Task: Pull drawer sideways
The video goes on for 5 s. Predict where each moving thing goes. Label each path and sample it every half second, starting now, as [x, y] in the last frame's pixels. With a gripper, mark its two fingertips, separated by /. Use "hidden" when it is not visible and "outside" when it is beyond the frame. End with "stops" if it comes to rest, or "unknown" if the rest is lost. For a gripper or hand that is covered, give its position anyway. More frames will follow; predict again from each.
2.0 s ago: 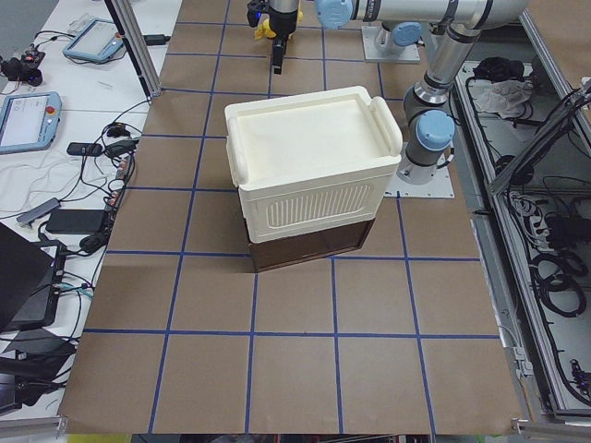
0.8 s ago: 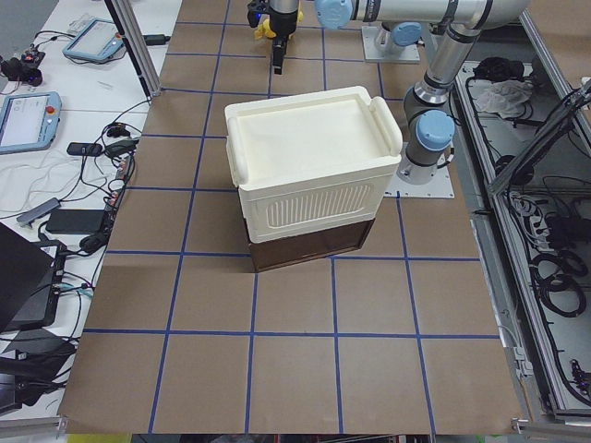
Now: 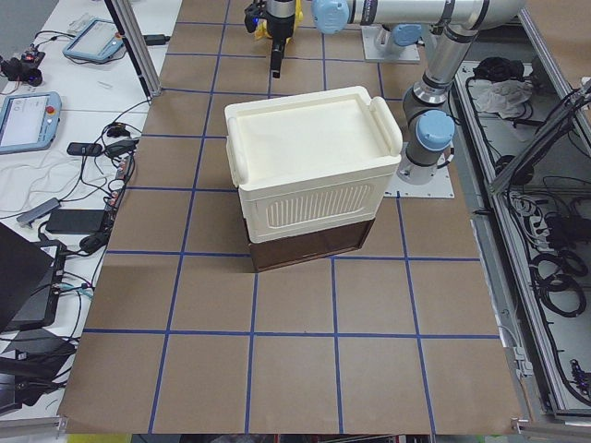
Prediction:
black gripper: [275, 78]/[275, 68] [270, 89]/[270, 79] [264, 100]/[264, 90] [264, 112]/[264, 102] [263, 124]/[263, 114] [264, 131]/[264, 121] [265, 132]/[265, 122] [266, 137]/[266, 126] [267, 142]/[267, 132] [267, 145]/[267, 135] [267, 147]/[266, 136]

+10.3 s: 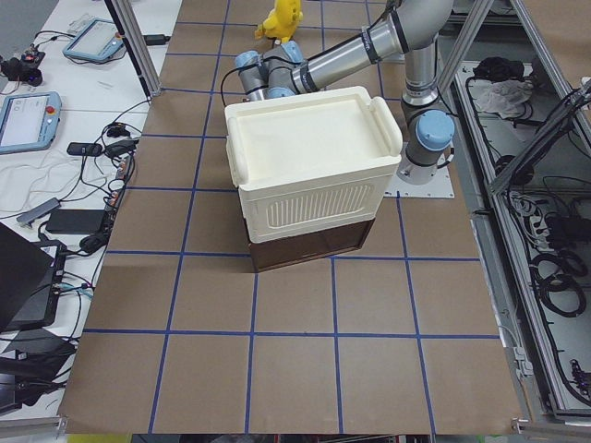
black gripper: [267, 149]/[266, 139] [266, 149]/[265, 139] [267, 146]/[266, 136] [267, 142]/[267, 133] [268, 139]/[267, 130] [268, 136]/[267, 127] [268, 132]/[267, 123] [268, 128]/[267, 119] [268, 126]/[267, 117] [269, 123]/[268, 114] [270, 119]/[269, 110]

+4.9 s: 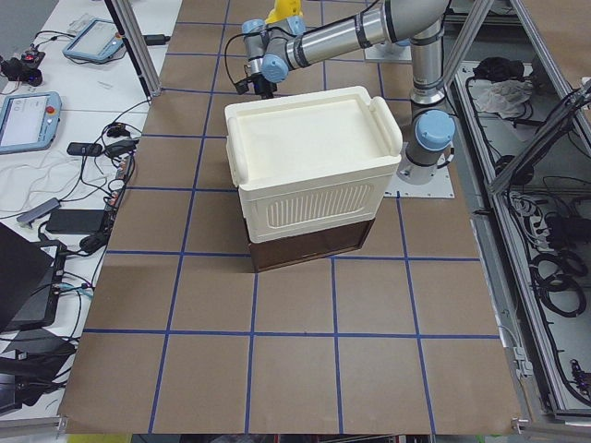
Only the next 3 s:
black gripper: [270, 120]/[269, 111] [269, 116]/[268, 107] [269, 112]/[268, 102] [269, 108]/[268, 98] [268, 89]/[262, 77] [266, 72]/[262, 60] [265, 64]/[265, 54]

